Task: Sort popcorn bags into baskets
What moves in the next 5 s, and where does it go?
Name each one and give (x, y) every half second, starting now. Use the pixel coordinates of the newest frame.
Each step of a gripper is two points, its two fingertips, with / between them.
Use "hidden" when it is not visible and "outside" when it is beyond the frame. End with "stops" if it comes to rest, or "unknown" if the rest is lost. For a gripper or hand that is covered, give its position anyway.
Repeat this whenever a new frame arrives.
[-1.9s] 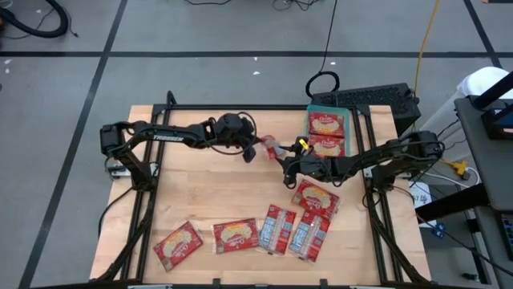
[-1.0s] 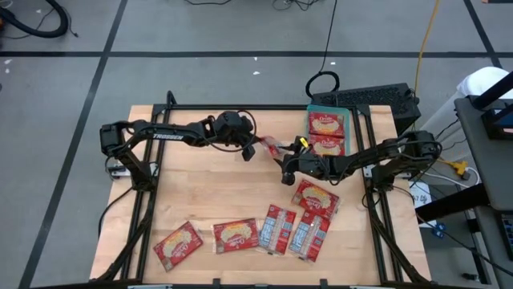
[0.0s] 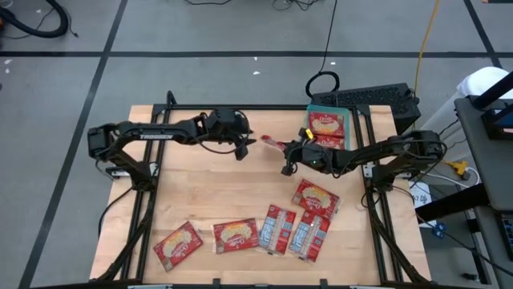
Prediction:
red popcorn bag: (273, 144) (271, 143) (268, 143) (265, 142) (263, 146) (258, 151) (256, 154) (258, 155) (276, 149) (312, 138) (324, 141)
robot's left gripper: (253, 133)/(256, 141) (250, 145)/(252, 155) (249, 145)/(251, 155) (252, 144)/(251, 155) (250, 147)/(250, 149) (243, 152)/(243, 153) (242, 154)/(242, 156) (243, 155)/(243, 157) (243, 150)/(243, 159) (245, 154)/(245, 165) (247, 155)/(248, 166)
robot's right gripper: (277, 144)/(278, 143) (279, 137)/(280, 137) (276, 138)/(276, 138) (274, 142)/(274, 141) (273, 148)/(274, 145) (277, 149)/(281, 140) (266, 155)/(268, 145) (265, 150)/(265, 150) (285, 147)/(285, 146) (328, 131)/(328, 131) (335, 137)/(335, 136)

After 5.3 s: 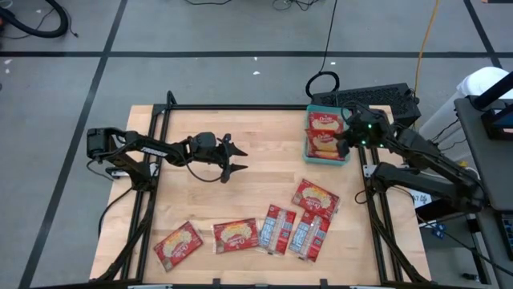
red popcorn bag: (236, 235) (236, 235) (236, 235) (236, 235) (236, 235) (236, 235) (236, 235) (236, 235) (236, 236) (236, 237) (239, 225)
robot's left gripper: (248, 156)/(248, 167) (248, 157)/(248, 168) (248, 157)/(248, 168) (248, 157)/(248, 168) (248, 156)/(248, 167) (248, 156)/(248, 167) (245, 170)/(244, 181) (232, 213)/(229, 225) (220, 226)/(219, 238) (222, 221)/(221, 233) (227, 221)/(227, 221)
robot's right gripper: (334, 135)/(334, 135) (334, 137)/(334, 137) (335, 139)/(338, 137) (338, 133)/(345, 130) (331, 135)/(337, 132) (325, 143)/(327, 142) (319, 140)/(321, 139) (299, 160)/(300, 157) (299, 168)/(300, 165) stops

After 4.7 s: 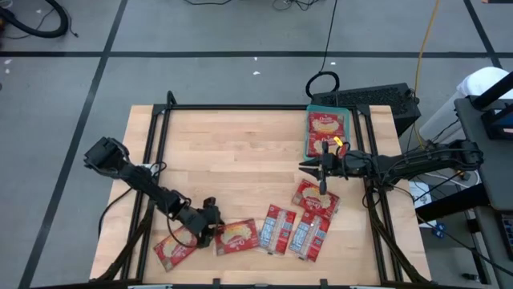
red popcorn bag: (236, 237) (242, 217) (245, 178) (244, 167) (242, 165) (248, 160) (259, 140) (266, 123) (262, 128) (259, 134) (248, 152)
robot's left gripper: (224, 225)/(223, 233) (232, 205)/(232, 205) (235, 166)/(235, 166) (234, 157)/(233, 157) (233, 156)/(233, 157) (229, 138)/(232, 145) (234, 136)/(239, 145) (252, 135)/(254, 146) (267, 139)/(268, 146) (255, 144)/(255, 145) (229, 159)/(229, 161)
robot's right gripper: (299, 167)/(299, 164) (293, 166)/(294, 163) (266, 167)/(269, 160) (251, 155)/(256, 144) (245, 166)/(247, 159) (255, 161)/(256, 160) (270, 143)/(270, 143) (278, 129)/(278, 129) (275, 134)/(276, 133) (272, 140)/(273, 135) (275, 153)/(277, 144)

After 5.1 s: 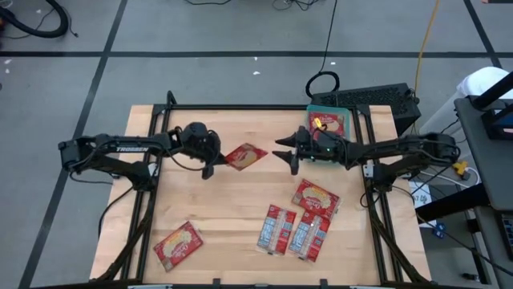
red popcorn bag: (245, 157) (244, 158) (253, 150) (280, 124) (312, 103) (323, 106) (325, 113) (326, 117) (327, 121) stops
robot's left gripper: (228, 161)/(228, 162) (228, 162)/(228, 163) (233, 155)/(233, 159) (235, 146)/(237, 156) (240, 152)/(241, 164) (242, 159)/(242, 171) (241, 160)/(241, 172) (241, 160)/(241, 172) (242, 159)/(242, 171) (243, 158)/(243, 170) (215, 183)/(217, 193)
robot's right gripper: (273, 151)/(276, 142) (255, 157)/(258, 147) (259, 152)/(259, 151) (291, 127)/(291, 127) (327, 103)/(327, 103) (330, 112)/(330, 112) (330, 118)/(332, 118) (335, 115)/(342, 114) (340, 111)/(348, 109) (317, 127)/(323, 124) (301, 153)/(302, 147)

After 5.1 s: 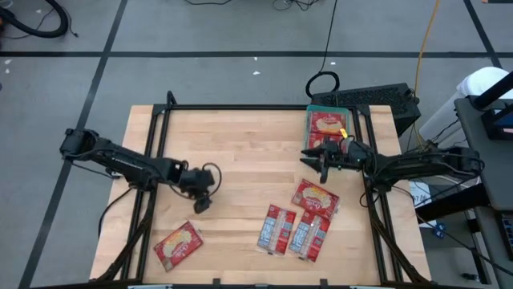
red popcorn bag: (178, 246) (178, 246) (178, 246) (190, 227) (202, 209) (214, 191) (224, 176) (234, 166) (242, 165) (250, 164) (255, 163)
robot's left gripper: (209, 192)/(212, 202) (190, 218)/(194, 228) (189, 214)/(193, 224) (193, 223)/(193, 224) (212, 193)/(212, 193) (225, 168)/(225, 168) (230, 152)/(230, 152) (231, 148)/(231, 148) (232, 143)/(233, 147) (235, 153)/(238, 165) (249, 158)/(251, 169)
robot's right gripper: (300, 157)/(301, 151) (299, 162)/(300, 155) (300, 161)/(300, 154) (300, 158)/(301, 151) (300, 156)/(302, 149) (290, 157)/(293, 151) (247, 174)/(251, 163) (236, 169)/(239, 161) (241, 160)/(242, 158) (255, 164)/(255, 163) (259, 165)/(259, 164)

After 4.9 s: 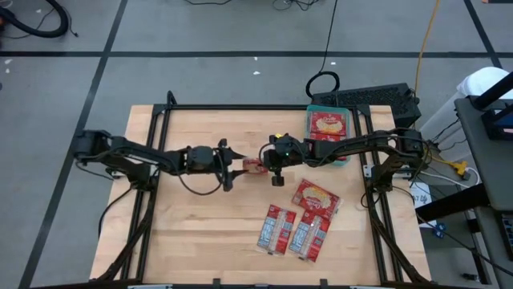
red popcorn bag: (256, 165) (250, 153) (245, 141) (245, 134) (250, 133) (258, 136) (278, 134) (309, 130) (323, 134) (324, 139) (325, 144)
robot's left gripper: (247, 158)/(249, 170) (250, 158)/(251, 158) (236, 133)/(236, 133) (228, 129)/(228, 130) (234, 134)/(234, 134) (242, 134)/(242, 136) (247, 126)/(250, 137) (250, 138)/(254, 150) (252, 150)/(254, 159) (252, 154)/(254, 163) (252, 154)/(254, 163)
robot's right gripper: (258, 165)/(258, 164) (258, 164)/(258, 163) (270, 157)/(272, 148) (271, 154)/(273, 145) (275, 152)/(276, 141) (278, 146)/(278, 145) (294, 136)/(295, 135) (325, 133)/(325, 133) (338, 135)/(339, 135) (336, 144)/(337, 144) (338, 146)/(340, 143)

